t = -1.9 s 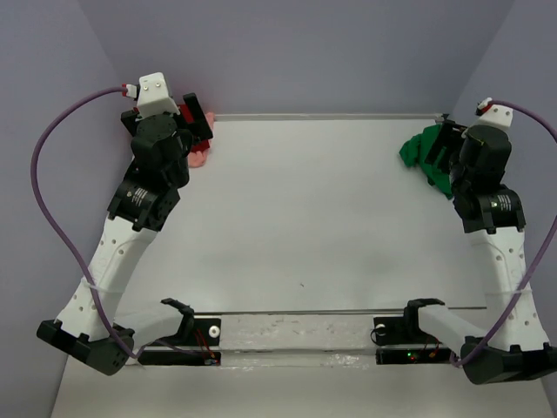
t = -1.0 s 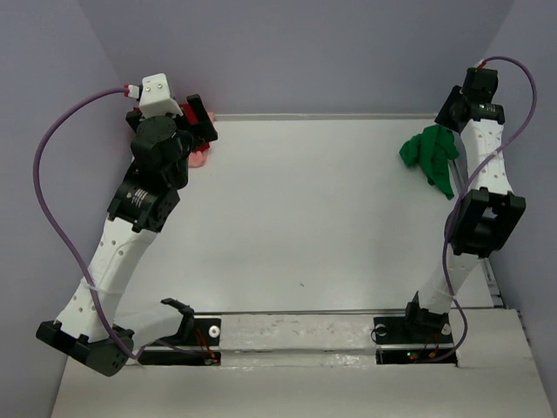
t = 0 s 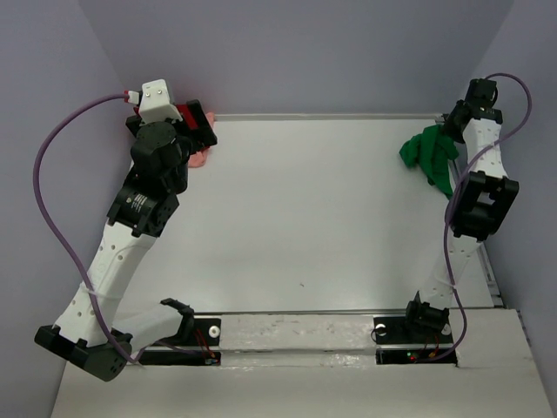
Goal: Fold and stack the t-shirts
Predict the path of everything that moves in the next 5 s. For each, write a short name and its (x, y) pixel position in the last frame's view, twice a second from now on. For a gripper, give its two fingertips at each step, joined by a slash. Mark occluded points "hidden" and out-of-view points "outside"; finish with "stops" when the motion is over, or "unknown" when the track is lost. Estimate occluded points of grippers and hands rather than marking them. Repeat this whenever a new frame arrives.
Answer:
green t-shirt: (432, 156) (432, 156) (432, 156) (429, 155) (398, 149) (269, 165) (299, 217) (331, 220) stops
robot's left gripper: (167, 125)/(204, 116) (169, 125)/(205, 116) (173, 125)/(209, 117) (149, 133)/(184, 119) (119, 152)/(152, 129) (129, 152)/(160, 131) (130, 152)/(162, 132) (140, 151)/(174, 133) (217, 150)/(217, 150) (244, 158)/(248, 158) (256, 192)/(271, 193)
robot's right gripper: (444, 133)/(451, 136) (435, 139)/(442, 143) (431, 142)/(434, 143) (425, 137)/(425, 137) (407, 89)/(407, 89) (313, 86)/(313, 86) (354, 82)/(354, 82) (358, 133)/(385, 124) (398, 118)/(398, 118) (373, 171)/(396, 172) (372, 163)/(396, 166)

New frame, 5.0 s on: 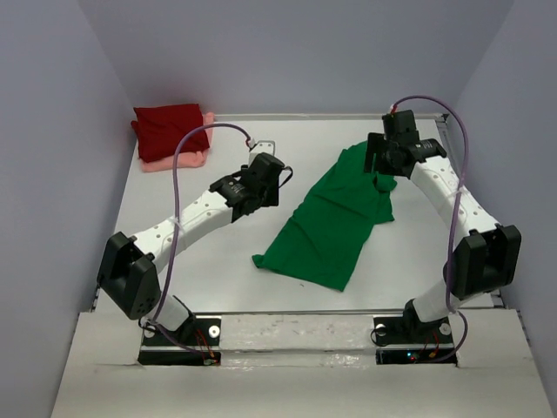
robot's left gripper: (257, 195)/(272, 196) (266, 226)/(279, 226) (323, 233)/(337, 237) (307, 243)/(321, 246) (259, 226)/(274, 225) (253, 234)/(268, 232) (249, 248)/(262, 244) (245, 256)/(256, 251) (247, 260)/(258, 256) (256, 259)/(257, 259) (247, 235)/(247, 235)
robot's right gripper: (371, 167)/(394, 170) (384, 154)/(400, 156) (382, 172)/(397, 175) (387, 163)/(401, 166) (384, 151)/(400, 154) (384, 132)/(399, 134) (389, 125)/(404, 128) (389, 122)/(404, 125) (393, 114)/(409, 117) (393, 114)/(409, 117) (391, 119)/(407, 122)

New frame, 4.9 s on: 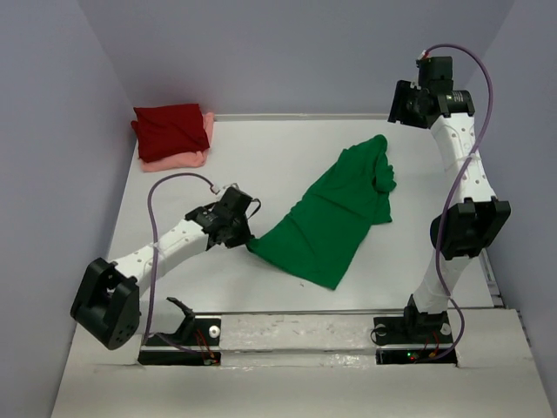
green t-shirt: (329, 215) (305, 202) (261, 164) (156, 187) (182, 222) (251, 225) (264, 223) stops
robot's left gripper: (248, 240)/(248, 240) (227, 187)/(227, 187) (231, 97)/(231, 97) (68, 45)/(68, 45) (291, 51)/(291, 51) (336, 160)/(363, 172) (248, 104)/(259, 103) (218, 154)/(218, 154) (223, 154)/(223, 154) (234, 175)/(234, 175) (251, 199)/(251, 199)
robot's right gripper: (391, 118)/(407, 121) (388, 128)/(403, 131) (385, 140)/(400, 142) (388, 138)/(402, 141) (394, 135)/(408, 138) (422, 101)/(424, 102) (397, 138)/(397, 138) (361, 149)/(363, 149) (308, 189)/(319, 186) (311, 188)/(311, 188) (326, 176)/(326, 176)

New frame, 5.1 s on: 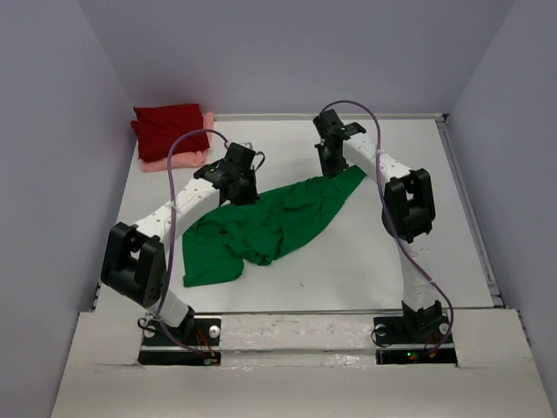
robot's left gripper: (254, 202)/(254, 202) (267, 218)/(267, 218) (283, 192)/(283, 192) (283, 187)/(283, 187) (227, 147)/(227, 147) (192, 141)/(192, 141) (195, 145)/(195, 145) stops
robot's right gripper: (331, 176)/(331, 176) (341, 190)/(341, 190) (348, 203)/(348, 203) (334, 224)/(334, 224) (314, 218)/(325, 215) (266, 236)/(274, 231) (257, 255)/(265, 247) (241, 244)/(250, 236) (248, 257)/(255, 250) stops

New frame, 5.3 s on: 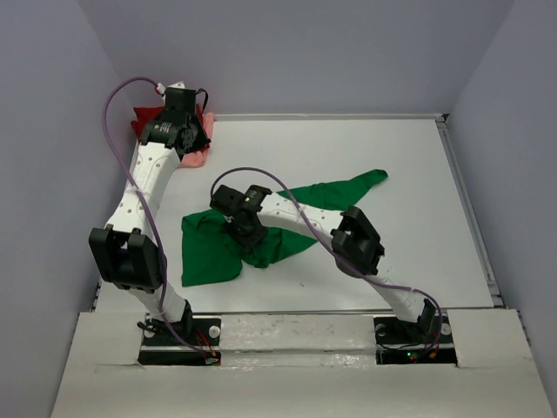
green t-shirt: (265, 226) (265, 226) (265, 226) (263, 216) (299, 182) (321, 177) (298, 176) (322, 151) (345, 139) (275, 190) (310, 215)
robot's left gripper: (198, 144)/(198, 144) (198, 143)/(198, 143) (198, 145)/(198, 145) (197, 154)/(197, 154) (209, 176)/(209, 176) (221, 170)/(221, 170) (234, 176)/(234, 176) (228, 178)/(228, 178) (221, 174)/(221, 174) (187, 114)/(187, 114) (168, 121)/(168, 121)
robot's right gripper: (250, 251)/(257, 243) (253, 252)/(260, 246) (256, 249)/(256, 249) (276, 170)/(276, 170) (325, 89)/(325, 89) (329, 42)/(329, 42) (327, 44)/(327, 44) (420, 46)/(420, 46) (289, 72)/(289, 72) (337, 45)/(337, 45) (363, 39)/(363, 39)

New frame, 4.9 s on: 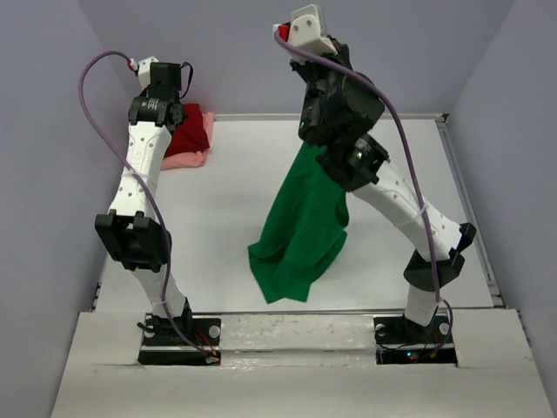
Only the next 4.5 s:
green t-shirt: (304, 221) (338, 188) (354, 170) (302, 200) (283, 171) (325, 175) (328, 176) (332, 175) (334, 174) (337, 173)
robot's left gripper: (169, 122)/(169, 122) (171, 118)/(171, 118) (174, 120)/(174, 120) (176, 124)/(176, 124) (182, 124)/(182, 124) (210, 130)/(210, 130) (235, 137)/(235, 137) (260, 156)/(260, 156) (288, 162)/(288, 162) (300, 162)/(300, 162)
robot's right gripper: (344, 41)/(344, 41) (367, 37)/(367, 37) (423, 23)/(423, 23) (242, 100)/(242, 100) (397, 34)/(397, 34) (390, 84)/(390, 84) (396, 113)/(396, 113) (435, 131)/(435, 131) (446, 130)/(446, 130) (450, 117)/(450, 117)

